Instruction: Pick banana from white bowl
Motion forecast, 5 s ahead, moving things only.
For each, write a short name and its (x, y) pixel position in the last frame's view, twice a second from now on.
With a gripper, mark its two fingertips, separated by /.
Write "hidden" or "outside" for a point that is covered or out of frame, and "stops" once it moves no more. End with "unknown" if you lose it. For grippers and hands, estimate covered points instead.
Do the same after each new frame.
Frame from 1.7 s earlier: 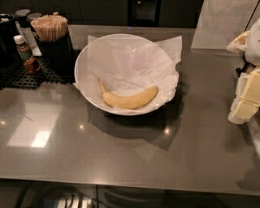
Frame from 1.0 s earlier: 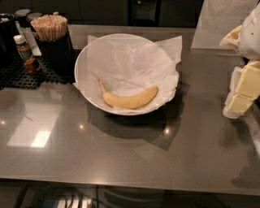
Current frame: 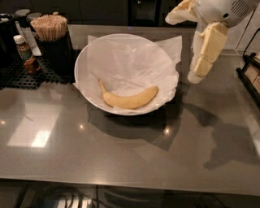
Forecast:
robot gripper: (167, 20)/(193, 80) (162, 12)/(187, 74) (156, 12)/(177, 76) (142, 20)/(161, 83) (115, 33)/(134, 92) (113, 41)/(128, 94) (117, 46)/(130, 97) (126, 54)/(137, 102) (125, 63)/(132, 97) (123, 74)/(126, 91) (121, 85)/(123, 90)

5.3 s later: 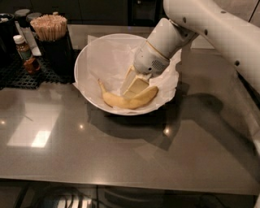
robot gripper: (121, 93)/(125, 98) (123, 90)/(130, 102) (129, 69)/(143, 102) (134, 58)/(147, 92) (133, 57)/(143, 88) (128, 61)/(137, 90) (121, 71)/(132, 100) (120, 75)/(127, 99) (123, 80)/(127, 101) (125, 84)/(130, 106) (126, 85)/(130, 106)

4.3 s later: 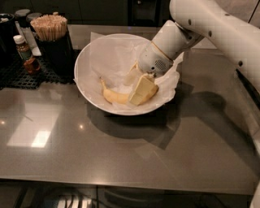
yellow banana: (129, 97) (129, 97) (129, 97) (129, 97) (128, 97) (129, 96) (131, 93) (133, 90) (133, 88) (126, 92) (119, 95)
white paper liner: (131, 72) (131, 72) (131, 73) (131, 73) (131, 73) (132, 73) (134, 72) (136, 70) (136, 69) (132, 73) (127, 76)
robot gripper: (125, 83)/(130, 106) (125, 84)/(130, 106) (126, 85)/(131, 107) (126, 87)/(130, 107) (125, 91)/(128, 106) (125, 93)/(128, 104) (127, 91)/(129, 101) (129, 88)/(131, 98) (129, 85)/(131, 97) (122, 88)/(125, 100) (116, 90)/(119, 103)

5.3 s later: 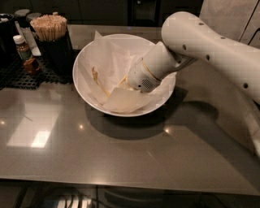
yellow banana: (119, 96) (119, 96) (119, 95) (122, 99) (122, 101) (122, 101) (123, 100) (122, 98) stops
white paper liner: (127, 76) (127, 76) (125, 74) (125, 78) (126, 79) (127, 80) (131, 82) (130, 81) stops
robot gripper: (116, 91)/(119, 103) (116, 91)/(119, 103) (113, 91)/(119, 106) (117, 84)/(121, 112) (118, 84)/(121, 113) (117, 88)/(120, 110) (119, 91)/(121, 106) (118, 91)/(120, 102) stops

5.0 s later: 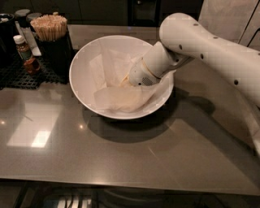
robot gripper: (118, 91)/(120, 102) (119, 83)/(122, 111) (119, 81)/(122, 114) (118, 84)/(121, 114) (116, 88)/(119, 113) (117, 86)/(120, 113) (119, 82)/(121, 114) (120, 79)/(123, 115) (119, 77)/(120, 116) (119, 73)/(117, 116) (118, 66)/(115, 115)

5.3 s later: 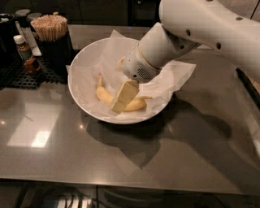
yellow banana: (121, 100) (121, 100) (121, 100) (121, 100) (121, 100) (121, 100) (121, 99) (121, 99) (121, 99) (120, 101) (118, 107)
robot gripper: (116, 69)/(113, 113) (115, 74)/(112, 108) (118, 74)/(115, 108) (117, 79)/(115, 112) (121, 83)/(119, 115) (123, 87)/(122, 113) (121, 92)/(123, 103) (121, 93)/(123, 101) (121, 94)/(123, 100) (123, 90)/(123, 105) (130, 77)/(124, 117)

